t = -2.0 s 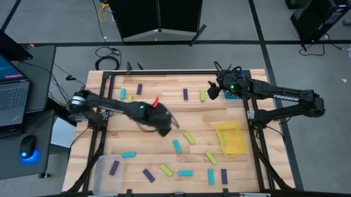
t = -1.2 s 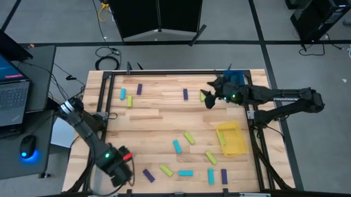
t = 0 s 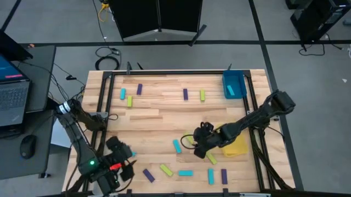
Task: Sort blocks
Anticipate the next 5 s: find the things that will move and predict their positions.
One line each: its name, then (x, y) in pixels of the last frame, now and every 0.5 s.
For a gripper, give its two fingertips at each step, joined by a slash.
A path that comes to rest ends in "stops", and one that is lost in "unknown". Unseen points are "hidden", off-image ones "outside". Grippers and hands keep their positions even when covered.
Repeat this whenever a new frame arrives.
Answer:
lime green block: (189, 138) (189, 138) (189, 138) (204, 129) (223, 129) hidden hidden (231, 138) (231, 137) (231, 137) hidden
purple block: (139, 89) (139, 89) (139, 89) hidden (139, 89) (139, 89) (139, 89) (139, 89) (139, 89) (139, 89) (149, 91)
robot's left gripper: (130, 146)/(137, 160) (142, 115)/(153, 128) (135, 89)/(146, 97) (141, 79)/(150, 85) (148, 83)/(155, 88) (144, 85)/(151, 89) (135, 84)/(144, 89) (137, 87)/(146, 90) (138, 89)/(143, 91) (140, 88)/(142, 89) (148, 93)/(150, 95)
robot's right gripper: (192, 145)/(196, 135) (189, 143)/(194, 134) (191, 137)/(193, 134) (197, 127)/(199, 124) (233, 133)/(234, 129) (236, 141)/(239, 135) (230, 144)/(235, 131) (225, 141)/(230, 128) (225, 140)/(229, 128) (223, 140)/(228, 127) (210, 124)/(217, 113)

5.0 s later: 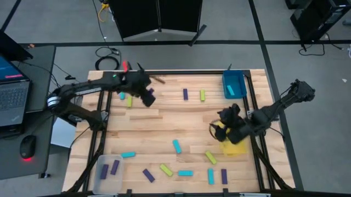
purple block: (149, 91) (135, 141) hidden hidden hidden hidden hidden (108, 170) stops
lime green block: (202, 95) (202, 95) (202, 95) (202, 95) (202, 95) (206, 95) (209, 95) (220, 107) (230, 127) hidden (232, 147)
robot's left gripper: (148, 93)/(150, 95) (135, 139)/(135, 143) (108, 167)/(109, 171) (105, 169)/(107, 177) (111, 170)/(114, 182) (130, 156)/(134, 167) (139, 110)/(149, 118) (146, 88)/(155, 95) (159, 88)/(164, 97) (170, 109)/(170, 119) (180, 136)/(175, 145)
robot's right gripper: (210, 124)/(217, 113) (198, 101)/(207, 93) (187, 95)/(196, 90) (191, 93)/(201, 89) (197, 96)/(207, 92) (200, 97)/(203, 96) (204, 91)/(207, 89) (219, 109)/(221, 106) (232, 143)/(233, 139) (231, 147)/(236, 135) (230, 148)/(231, 135)

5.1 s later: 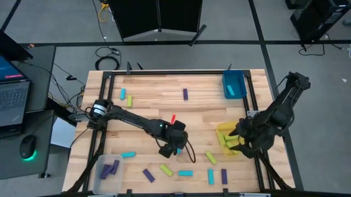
teal block: (177, 146) (177, 146) (177, 146) hidden hidden (216, 90) (222, 77) (224, 73) (227, 77) (223, 83) hidden
robot's left gripper: (181, 136)/(176, 146) (181, 139)/(175, 148) (180, 140)/(176, 148) (177, 143)/(176, 146) (199, 123)/(198, 126) (216, 89)/(218, 92) (221, 77)/(223, 79) (224, 71)/(226, 73) (228, 78)/(228, 79) (227, 83)/(227, 85) (203, 79)/(204, 82)
robot's right gripper: (230, 150)/(229, 136) (232, 153)/(227, 139) (231, 152)/(226, 138) (231, 152)/(226, 138) (232, 152)/(225, 137) (233, 145)/(226, 127) (231, 144)/(225, 126) (220, 121)/(225, 105) (224, 107)/(231, 97) (205, 136)/(205, 123) (203, 121)/(206, 107)

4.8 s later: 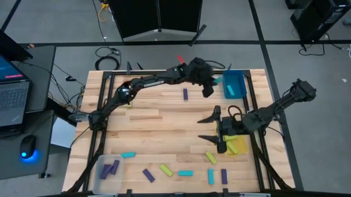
teal block: (217, 81) hidden hidden (216, 90) (217, 92) (219, 95) (222, 91) (226, 86) (230, 81) hidden hidden
robot's left gripper: (215, 80)/(216, 83) (204, 81)/(205, 85) (209, 85)/(210, 89) (212, 87)/(213, 91) (216, 93)/(217, 97) (216, 94)/(217, 98) (215, 93)/(216, 97) (211, 92)/(214, 102) (206, 86)/(210, 96) (164, 59)/(171, 69) (155, 82)/(160, 90)
robot's right gripper: (198, 137)/(197, 123) (224, 103)/(232, 94) (225, 100)/(232, 95) (220, 99)/(226, 93) (218, 98)/(223, 92) (218, 96)/(220, 94) (218, 95)/(220, 94) (226, 87)/(228, 86) (230, 79)/(233, 79) (232, 78)/(235, 78) (220, 78)/(228, 76)

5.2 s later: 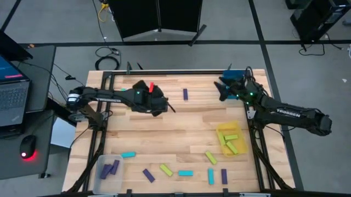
lime green block: (129, 101) hidden hidden hidden hidden hidden (163, 99) (207, 116) (225, 128) (227, 132) (228, 130)
robot's left gripper: (150, 90)/(155, 97) (132, 101)/(138, 106) (128, 101)/(134, 105) (126, 102)/(133, 104) (129, 103)/(135, 105) (132, 103)/(135, 104) (164, 99)/(166, 101) (205, 116)/(206, 119) (225, 130)/(225, 133) (226, 129)/(227, 135) (220, 114)/(223, 123)
robot's right gripper: (214, 82)/(219, 78) (206, 100)/(208, 93) (198, 108)/(199, 100) (194, 111)/(196, 103) (194, 110)/(196, 102) (196, 108)/(197, 100) (213, 102)/(212, 91) (227, 101)/(225, 89) (225, 101)/(223, 89) (224, 102)/(223, 90) (221, 102)/(220, 90)

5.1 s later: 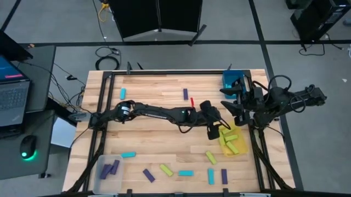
purple block: (185, 94) (185, 94) (185, 94) (185, 94) hidden hidden hidden (158, 123) (141, 141) (123, 157) (120, 153)
robot's left gripper: (219, 114)/(222, 123) (201, 108)/(204, 114) (171, 101)/(175, 107) (150, 95)/(154, 101) (143, 98)/(147, 104) (139, 100)/(143, 106) (138, 100)/(143, 106) (138, 98)/(142, 104) (135, 95)/(138, 101) (132, 95)/(133, 101) (135, 100)/(136, 106)
robot's right gripper: (221, 102)/(220, 90) (215, 97)/(217, 87) (193, 90)/(199, 84) (187, 95)/(193, 91) (182, 96)/(189, 91) (183, 97)/(191, 93) (185, 98)/(188, 97) (163, 113)/(165, 110) (140, 144)/(141, 140) (120, 162)/(120, 158) (119, 159)/(119, 155)

